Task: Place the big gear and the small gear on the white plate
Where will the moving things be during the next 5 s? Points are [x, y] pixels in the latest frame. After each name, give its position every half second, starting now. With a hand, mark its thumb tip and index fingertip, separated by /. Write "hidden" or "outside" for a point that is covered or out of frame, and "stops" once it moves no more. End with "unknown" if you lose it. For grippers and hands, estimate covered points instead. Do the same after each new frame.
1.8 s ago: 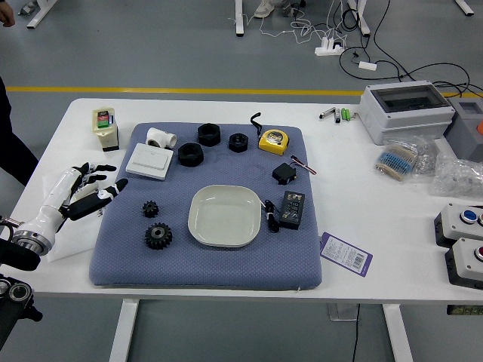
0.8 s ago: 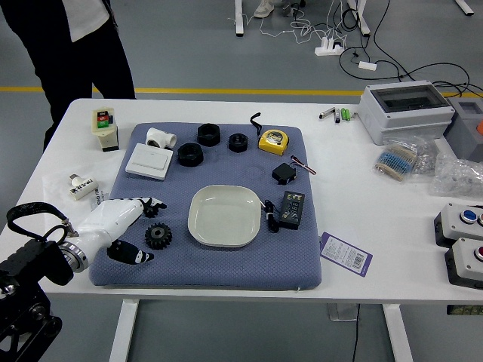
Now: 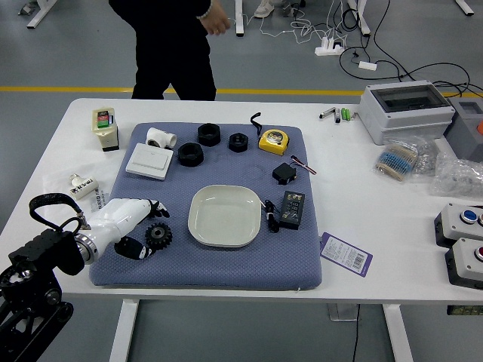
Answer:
white and black robot hand: [154, 250]/[168, 216] [155, 250]/[168, 222] [155, 249]/[168, 227] [152, 239]/[165, 214] [152, 235]/[164, 220] [154, 241]/[170, 214] [155, 246]/[175, 210] [155, 246]/[176, 211] [155, 247]/[175, 217] [155, 249]/[171, 222] [154, 249]/[169, 225]

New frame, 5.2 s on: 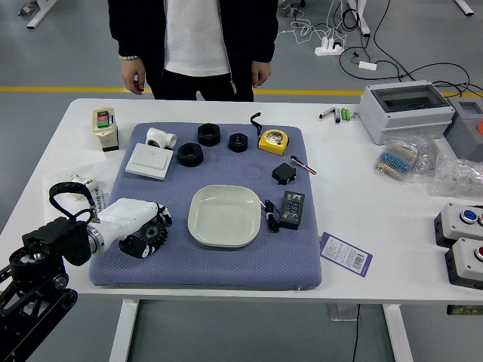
big black gear: [154, 234] [154, 227] [165, 209] [211, 210] [220, 219] [227, 227] stops
white and black robot hand: [154, 248]/[169, 224] [154, 242]/[169, 219] [164, 225]/[180, 203] [208, 228]/[226, 204] [217, 233]/[235, 210] [220, 231]/[243, 202] [215, 221]/[238, 184] [177, 210]/[196, 182] [152, 219]/[173, 196] [146, 219]/[164, 197] [145, 219]/[159, 202]

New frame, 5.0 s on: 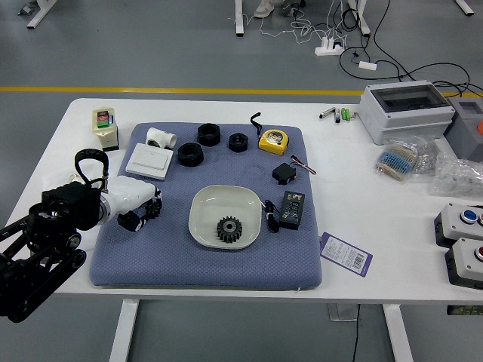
small black gear: [152, 208] [158, 206] [171, 193] [209, 177] [232, 189] [226, 207] stops
white and black robot hand: [145, 219]/[159, 202] [150, 218]/[164, 201] [162, 206]/[177, 188] [201, 192]/[216, 172] [226, 201]/[239, 183] [222, 222]/[239, 179] [221, 204]/[235, 155] [201, 157]/[193, 116] [139, 117]/[134, 104] [105, 119]/[115, 115] [91, 122]/[107, 124]

